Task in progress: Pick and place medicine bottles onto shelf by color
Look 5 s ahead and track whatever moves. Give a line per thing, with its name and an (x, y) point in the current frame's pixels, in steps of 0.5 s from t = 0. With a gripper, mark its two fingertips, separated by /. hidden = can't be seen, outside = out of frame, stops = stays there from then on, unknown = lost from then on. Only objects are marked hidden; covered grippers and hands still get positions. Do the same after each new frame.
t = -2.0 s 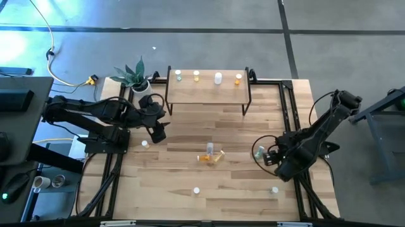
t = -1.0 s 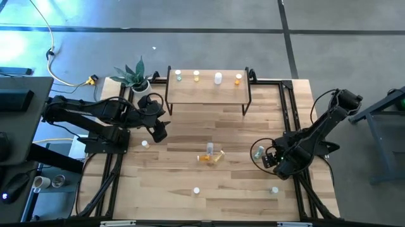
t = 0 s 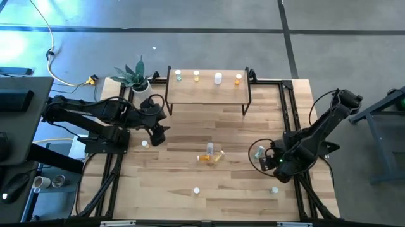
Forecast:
large white bottle: hidden hidden (234, 151) (222, 139) (220, 134) (220, 131) (220, 131) (220, 131) (220, 128) (220, 119) (217, 102)
robot's left gripper: (166, 118)/(170, 127) (169, 123)/(170, 133) (175, 125)/(175, 135) (188, 121)/(188, 131) (208, 125)/(208, 134) (221, 128)/(221, 137) (219, 132)/(219, 139) (220, 131)/(220, 137) (219, 130)/(220, 136) (219, 121)/(220, 127) (214, 99)/(217, 104)
robot's right gripper: (264, 162)/(269, 161) (249, 159)/(254, 159) (232, 150)/(236, 149) (222, 139)/(225, 136) (221, 135)/(222, 131) (221, 132)/(222, 128) (221, 132)/(222, 128) (221, 132)/(222, 128) (220, 129)/(222, 123) (222, 110)/(225, 104) (221, 86)/(226, 81)

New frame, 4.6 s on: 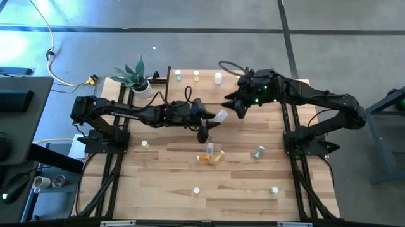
large white bottle: (220, 117) (217, 99) (214, 84) (213, 82) (213, 82) (213, 82) (216, 80) (223, 77) (226, 79) (219, 83) hidden
robot's left gripper: (219, 117)/(221, 123) (213, 94)/(217, 100) (212, 84)/(216, 90) (212, 82)/(215, 87) (211, 82)/(215, 87) (211, 81)/(215, 87) (210, 84)/(215, 93) (202, 79)/(207, 88) (186, 67)/(193, 77) (180, 68)/(187, 77) (180, 69)/(186, 78)
robot's right gripper: (221, 104)/(225, 98) (221, 84)/(226, 79) (218, 70)/(223, 65) (210, 80)/(216, 75) (211, 80)/(215, 77) (212, 80)/(215, 77) (213, 79)/(216, 77) (224, 72)/(228, 69) (221, 80)/(225, 77) (216, 85)/(220, 83) (216, 86)/(220, 83)

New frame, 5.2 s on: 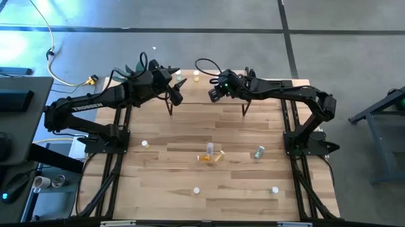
robot's left gripper: (180, 69)/(187, 78) (180, 69)/(187, 78) (180, 69)/(187, 78) (180, 69)/(187, 78) (175, 69)/(182, 78) (166, 87)/(172, 95) (152, 117)/(158, 123) (145, 131)/(152, 135) (142, 138)/(150, 141) (141, 140)/(150, 143) (140, 141)/(149, 145)
robot's right gripper: (215, 87)/(220, 84) (215, 87)/(219, 84) (214, 88)/(218, 85) (214, 86)/(220, 83) (215, 83)/(221, 79) (219, 78)/(225, 74) (219, 81)/(224, 76) (219, 82)/(224, 77) stops

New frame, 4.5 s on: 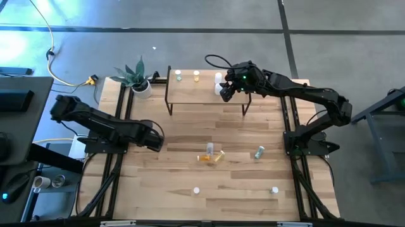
robot's left gripper: (141, 140)/(150, 143) (140, 141)/(149, 145) (142, 142)/(147, 144) (145, 144)/(150, 146) (165, 129)/(169, 132) (169, 87)/(172, 91) (164, 64)/(167, 68) (176, 71)/(179, 75) (188, 84)/(191, 89) (194, 84)/(196, 88) (193, 85)/(195, 89)

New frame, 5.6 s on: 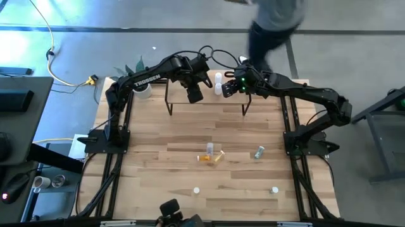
robot's left gripper: (193, 85)/(195, 89) (193, 84)/(195, 89) (194, 83)/(196, 88) (193, 78)/(196, 84) (188, 79)/(190, 86) (186, 86)/(188, 92) (178, 97)/(180, 102) (177, 117)/(178, 122) (173, 135)/(174, 142) (171, 143)/(171, 150) (171, 140)/(171, 147)
robot's right gripper: (226, 84)/(233, 81) (226, 84)/(233, 81) (226, 84)/(233, 81) (226, 84)/(233, 82) (224, 87)/(231, 84) (221, 94)/(227, 90) (216, 110)/(221, 105) (216, 134)/(218, 127) (214, 161)/(213, 152) (205, 179)/(202, 168) (201, 191)/(196, 181)

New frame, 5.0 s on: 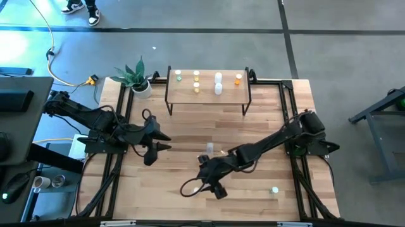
small bottle with white cap: (197, 190) hidden hidden hidden hidden hidden hidden (196, 122) (206, 106) (232, 84) (260, 71)
robot's left gripper: (171, 140)/(171, 147) (170, 140)/(170, 147) (169, 140)/(170, 147) (169, 140)/(170, 147) (169, 140)/(170, 147) (166, 135)/(168, 141) (165, 115)/(168, 121) (160, 97)/(164, 103) (162, 92)/(165, 98) (162, 83)/(167, 89) (160, 78)/(164, 84)
robot's right gripper: (201, 191)/(196, 181) (197, 194)/(193, 185) (198, 198)/(194, 188) (197, 195)/(194, 189) (197, 192)/(196, 188) (196, 172)/(196, 167) (192, 155)/(193, 151) (191, 131)/(194, 127) (200, 108)/(203, 104) (233, 80)/(236, 76) (257, 71)/(260, 67)

